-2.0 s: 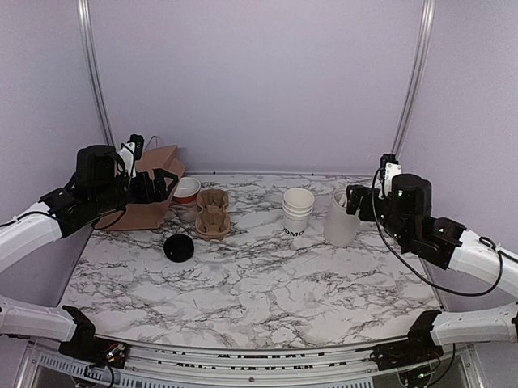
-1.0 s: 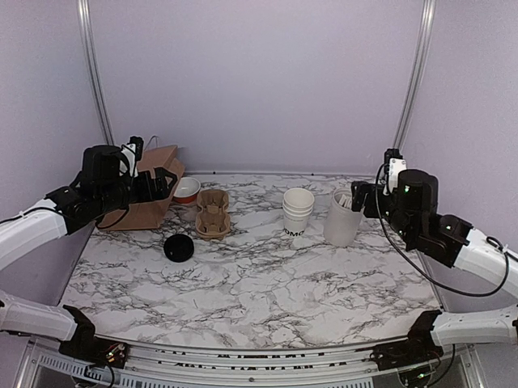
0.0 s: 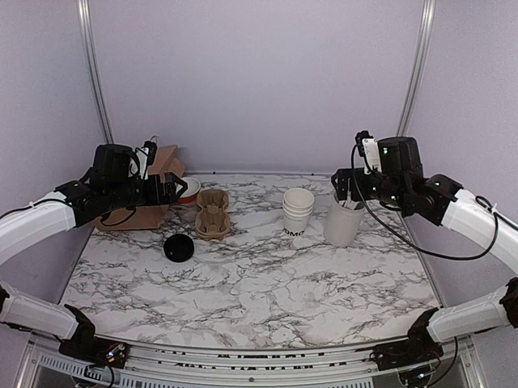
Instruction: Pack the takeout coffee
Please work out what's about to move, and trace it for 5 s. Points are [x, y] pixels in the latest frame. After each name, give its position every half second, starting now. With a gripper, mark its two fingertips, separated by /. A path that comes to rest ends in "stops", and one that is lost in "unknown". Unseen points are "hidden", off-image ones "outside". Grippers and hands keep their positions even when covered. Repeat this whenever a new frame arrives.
white paper cup: [298, 209] [298, 209] [298, 209] [298, 209] [298, 209] [298, 209] [299, 207] [299, 204] [293, 207] [287, 211] [282, 230]
robot's left gripper: [159, 189]/[186, 186] [161, 190]/[188, 184] [164, 199]/[190, 192] [164, 205]/[190, 198] [163, 207]/[190, 200] [163, 207]/[189, 200] [163, 207]/[189, 200] [164, 207]/[190, 200] [163, 210]/[189, 203] [154, 225]/[181, 218] [146, 236]/[173, 230]
robot's right gripper: [333, 179]/[366, 176] [318, 174]/[348, 170] [302, 186]/[328, 179] [283, 199]/[297, 193] [283, 201]/[291, 198] [286, 204]/[289, 203] [289, 200]/[289, 199] [288, 190]/[288, 190] [289, 178]/[289, 178] [275, 201]/[275, 200] [267, 241]/[268, 240]

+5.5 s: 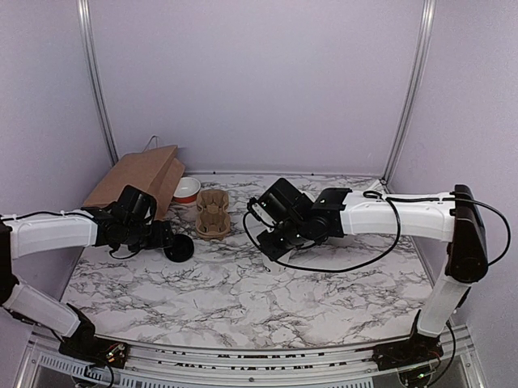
robot's left gripper: [149, 241]/[173, 237] [151, 240]/[171, 237] [152, 240]/[169, 237] [156, 244]/[166, 243] [159, 247]/[167, 245] [162, 241]/[168, 240] [163, 242]/[168, 241] [163, 245]/[168, 244] [165, 243]/[168, 243] [167, 242]/[169, 242] [167, 239]/[168, 239]
robot's right gripper: [264, 247]/[267, 245] [262, 245]/[268, 241] [259, 242]/[268, 236] [258, 221]/[272, 214] [266, 212]/[281, 206] [268, 213]/[283, 207] [271, 210]/[286, 205] stops

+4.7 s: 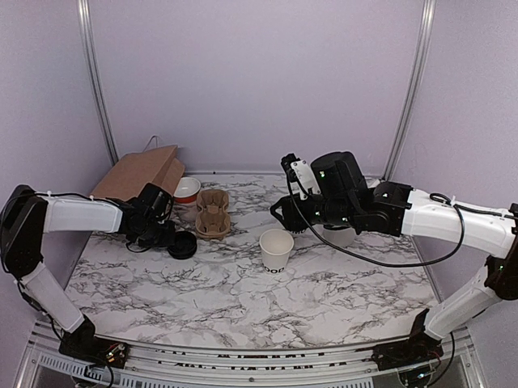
robot's left gripper: [167, 240]/[168, 240] [168, 239]/[168, 239] [170, 237]/[173, 237] [184, 244]/[196, 245] [189, 242]/[203, 245] [189, 246]/[201, 249] [190, 245]/[196, 247] [191, 245]/[195, 247] [164, 233]/[172, 233] [163, 243]/[173, 243] [165, 246]/[172, 246]

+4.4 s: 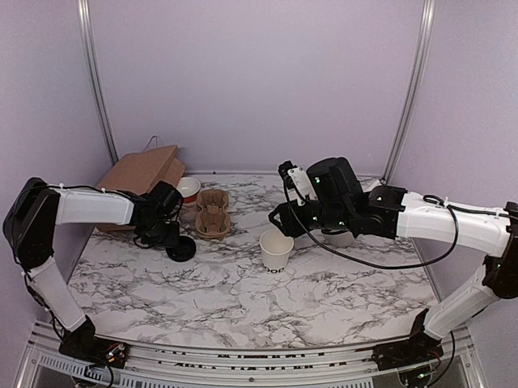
black plastic lid: [180, 248] [181, 247] [182, 246] [183, 242] [184, 242] [186, 250] [191, 253] stops
black plastic lid: [180, 250] [181, 249] [182, 248] [182, 245] [183, 246] [186, 253] [190, 256] stops
robot's left gripper: [163, 241]/[173, 242] [165, 246]/[172, 246] [167, 245]/[171, 245] [168, 242]/[169, 242] [168, 242]/[169, 242] [170, 249]/[171, 249] [177, 254]/[177, 254] stops
robot's right gripper: [271, 217]/[286, 212] [271, 217]/[286, 212] [271, 217]/[286, 212] [271, 217]/[286, 212] [262, 223]/[277, 218] [204, 236]/[217, 233] [198, 250]/[209, 250] [196, 246]/[207, 247] [198, 245]/[208, 246] [200, 246]/[207, 248] [202, 246]/[204, 246]

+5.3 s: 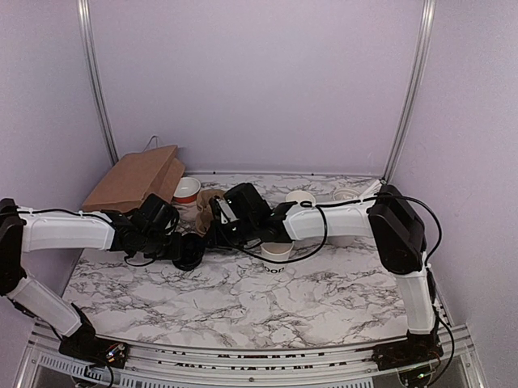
black plastic lid: [192, 247] [195, 243] [204, 216] [244, 202] [285, 203] [305, 207] [301, 212] [292, 220] [290, 224] [288, 228] [287, 230]
robot's left gripper: [174, 251]/[184, 251] [171, 238]/[187, 237] [181, 220]/[196, 217] [193, 209]/[207, 204] [216, 211]/[229, 203] [230, 221]/[242, 212] [235, 220]/[248, 210] [238, 227]/[251, 219] [238, 227]/[251, 219] [238, 227]/[251, 219] [238, 237]/[249, 232]
robot's right gripper: [202, 244]/[203, 244] [206, 240]/[208, 240] [215, 210]/[217, 210] [255, 197]/[257, 196] [304, 201]/[306, 200] [317, 203]/[320, 202] [310, 210]/[312, 209] [299, 217]/[300, 216] [293, 221]/[295, 219] stops

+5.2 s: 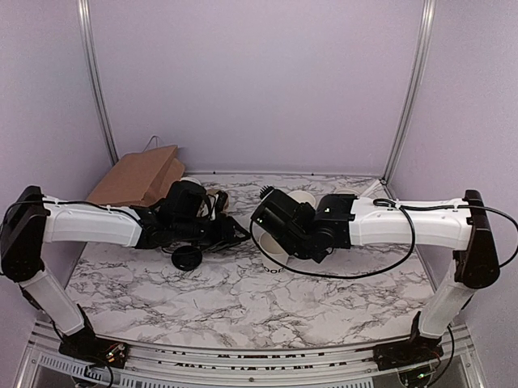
black plastic lid: [287, 230] [286, 229] [285, 232] [279, 237] [276, 240] [276, 239] [276, 239] [277, 239] [278, 238] [277, 238] [271, 240]
robot's left gripper: [241, 242]/[250, 237] [247, 256]/[254, 253] [250, 261]/[258, 259] [250, 262]/[258, 259] [248, 257]/[256, 255] [251, 232]/[262, 231] [249, 238]/[258, 238] [252, 241]/[260, 241] [254, 242]/[262, 242] stops
robot's right gripper: [293, 221]/[296, 220] [292, 220]/[295, 217] [290, 222]/[293, 220] [285, 226]/[289, 223] [279, 229]/[288, 221] [294, 230]/[312, 225] [288, 231]/[304, 233] [285, 236]/[300, 239] [284, 239]/[297, 241] [285, 235]/[295, 237] [279, 233]/[287, 233]

